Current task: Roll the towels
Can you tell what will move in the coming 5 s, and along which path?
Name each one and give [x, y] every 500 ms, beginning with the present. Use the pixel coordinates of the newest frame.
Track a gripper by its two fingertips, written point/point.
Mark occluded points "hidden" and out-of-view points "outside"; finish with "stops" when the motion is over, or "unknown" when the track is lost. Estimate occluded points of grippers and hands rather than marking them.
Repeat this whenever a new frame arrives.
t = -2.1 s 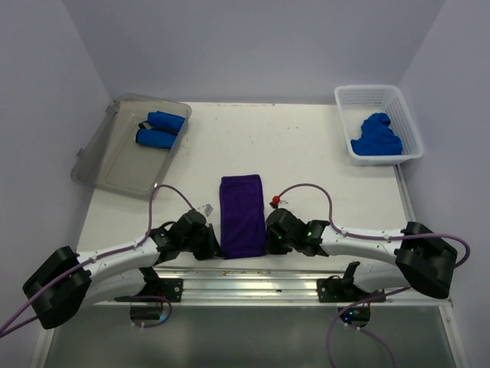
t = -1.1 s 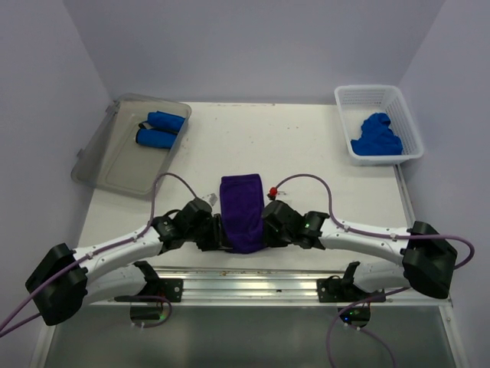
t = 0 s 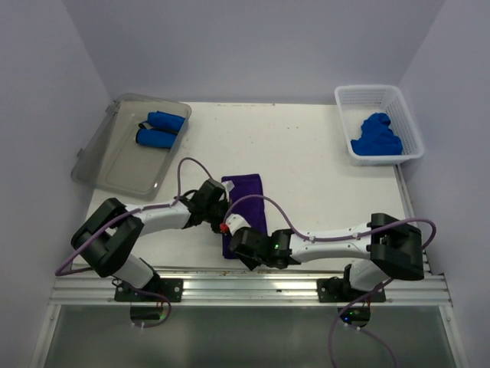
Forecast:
purple towel: [244, 216] [243, 215] [243, 213] [243, 211] [242, 208] [240, 207] stops
robot's left gripper: [240, 232]/[240, 232] [242, 229]/[242, 229] [244, 232]/[244, 232] [244, 232]/[244, 232] [243, 232]/[243, 232] [230, 225]/[239, 225] [221, 218]/[232, 217] [213, 215]/[226, 214] [213, 209]/[213, 208] [221, 224]/[221, 224] [223, 223]/[223, 223]
robot's right gripper: [245, 258]/[253, 248] [243, 255]/[246, 251] [243, 248]/[243, 248] [245, 236]/[245, 236] [243, 229]/[243, 229] [240, 225]/[240, 225] [233, 227]/[234, 227] [232, 220]/[232, 220] [234, 221]/[234, 221] [234, 221]/[234, 221] [245, 218]/[251, 214]

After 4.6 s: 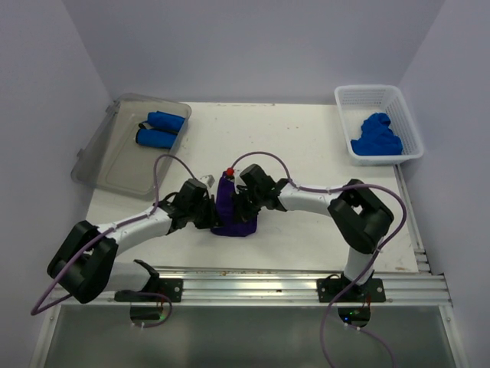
purple towel: [237, 205] [238, 204] [238, 201] [238, 200] [239, 198] [241, 196] [243, 194] [246, 192] [246, 192] [252, 205] [256, 216]
robot's left gripper: [222, 224]/[222, 224] [223, 223]/[223, 223] [224, 222]/[224, 222] [225, 219]/[225, 219] [228, 215]/[228, 215] [231, 206]/[231, 206] [231, 204]/[231, 204] [232, 212]/[232, 212] [232, 215]/[232, 215] [227, 214]/[227, 214] [228, 208]/[228, 208]
robot's right gripper: [234, 221]/[234, 220] [244, 221]/[245, 220] [247, 221]/[247, 221] [245, 218]/[246, 218] [249, 212]/[250, 212] [258, 208]/[259, 208] [261, 205]/[261, 205] [260, 205]/[261, 205] [261, 206]/[261, 206] [263, 222]/[263, 222] [271, 230]/[273, 230]

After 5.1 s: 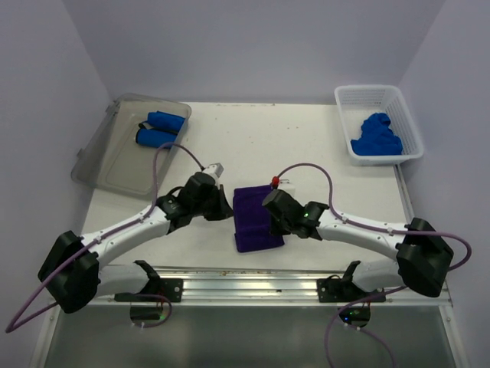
robot's left gripper: [233, 213]/[233, 213] [246, 234]/[246, 234] [245, 228]/[245, 228] [241, 210]/[242, 210] [221, 201]/[222, 201] [217, 215]/[218, 215] [214, 225]/[229, 220] [227, 230]/[241, 224] [238, 226]/[239, 225] [233, 228]/[235, 227] [233, 229]/[234, 228]
robot's right gripper: [271, 227]/[273, 227] [275, 227]/[277, 227] [271, 233]/[273, 233] [260, 238]/[266, 236] [248, 252]/[261, 236] [249, 242]/[250, 241] [246, 241]/[248, 239] [245, 243]/[247, 242] [246, 245]/[254, 240] [233, 243]/[248, 225] [239, 245]/[242, 241]

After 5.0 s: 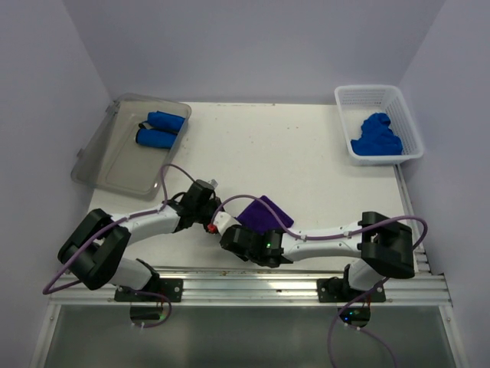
robot's left gripper: [233, 229]/[234, 228] [227, 224]/[239, 219] [231, 220]/[234, 218] [224, 222]/[240, 215] [238, 222]/[238, 222] [244, 219]/[244, 219] [250, 219]/[250, 219] stops
robot's right gripper: [238, 246]/[243, 239] [242, 240]/[243, 239] [246, 237]/[246, 237] [248, 234]/[248, 234] [249, 235]/[250, 235] [251, 235]/[251, 235] [255, 231]/[260, 232] [258, 230]/[262, 227] [261, 237]/[264, 235] [267, 237]/[270, 235] [262, 232]/[270, 226]

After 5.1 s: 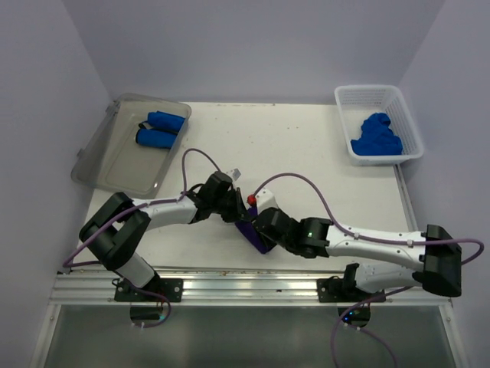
purple towel: [266, 225] [266, 225] [264, 225] [249, 228] [244, 231] stops
robot's left gripper: [251, 219]/[251, 219] [251, 219]/[251, 219] [249, 219]/[251, 218] [226, 206]/[244, 201] [216, 228]/[234, 221] [214, 227]/[233, 220] [212, 229]/[232, 221] [221, 233]/[237, 224] [229, 229]/[237, 224] stops
robot's right gripper: [258, 233]/[268, 226] [251, 251]/[263, 235] [258, 242]/[263, 236] [249, 242]/[255, 236] [244, 244]/[248, 240] [241, 241]/[245, 240] [241, 240]/[245, 239] [241, 239]/[244, 239] [244, 234]/[259, 230] [233, 248]/[249, 230] [241, 249]/[247, 240]

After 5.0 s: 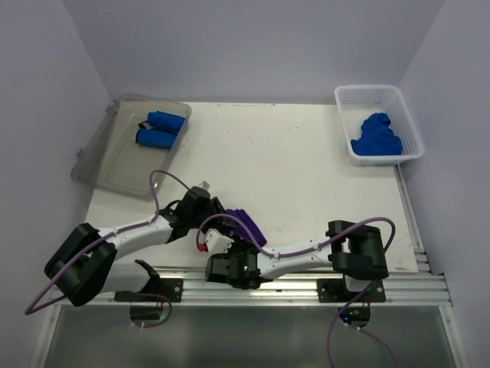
purple towel: [244, 232] [241, 230] [239, 228] [237, 226] [235, 227] [235, 227] [231, 209] [222, 191] [191, 167] [159, 144] [152, 142]
robot's left gripper: [227, 230]/[236, 224] [221, 225]/[238, 214] [222, 226]/[240, 215] [225, 229]/[241, 219] [228, 230]/[243, 221] [230, 230]/[244, 221] [234, 226]/[240, 222] [219, 185]/[226, 181] [145, 137]/[150, 130] [149, 141]/[151, 134] [153, 148]/[155, 141]
robot's right gripper: [241, 250]/[247, 239] [250, 235]/[255, 231] [241, 241]/[246, 238] [244, 238]/[247, 237] [240, 240]/[243, 240] [239, 240]/[242, 240] [239, 242]/[248, 242] [254, 225]/[269, 221] [262, 230]/[279, 225] [262, 233]/[279, 228] [260, 234]/[278, 230]

